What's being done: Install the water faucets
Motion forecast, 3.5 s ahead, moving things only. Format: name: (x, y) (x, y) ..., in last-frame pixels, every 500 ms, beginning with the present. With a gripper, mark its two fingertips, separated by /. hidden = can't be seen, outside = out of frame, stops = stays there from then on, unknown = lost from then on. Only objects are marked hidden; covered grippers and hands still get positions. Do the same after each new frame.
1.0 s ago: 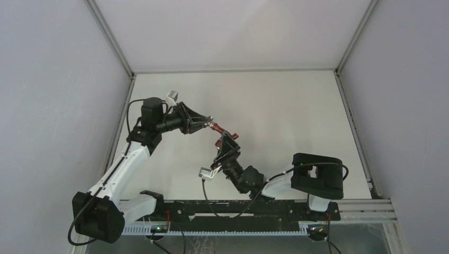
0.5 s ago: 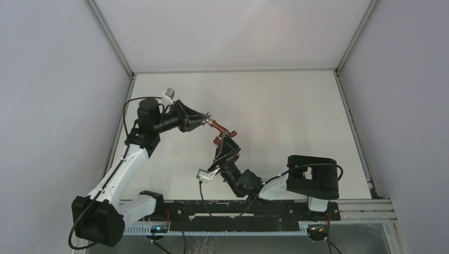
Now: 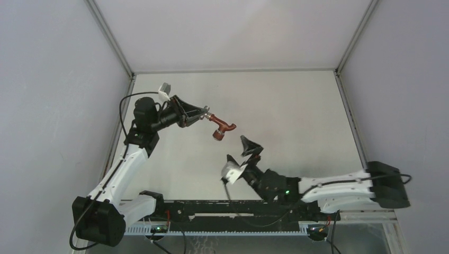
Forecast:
red-brown faucet: (222, 126) (221, 129) (220, 132) (223, 137) (242, 135) (289, 130) (303, 130) (303, 131)
silver tee pipe fitting: (206, 113) (206, 115) (207, 117) (211, 121) (235, 119) (291, 117) (304, 120) (304, 121)
robot's left gripper: (206, 112)/(206, 111) (206, 114)/(207, 113) (207, 116)/(207, 115) (209, 121)/(209, 120) (199, 125)/(208, 118) (182, 122)/(196, 115) (180, 126)/(194, 119) (169, 121)/(185, 113)
robot's right gripper: (228, 153)/(241, 136) (243, 123)/(254, 111) (223, 133)/(228, 127) (218, 137)/(218, 136) (248, 125)/(250, 126) (298, 123)/(300, 126) (306, 119)/(314, 131) (311, 92)/(328, 103)

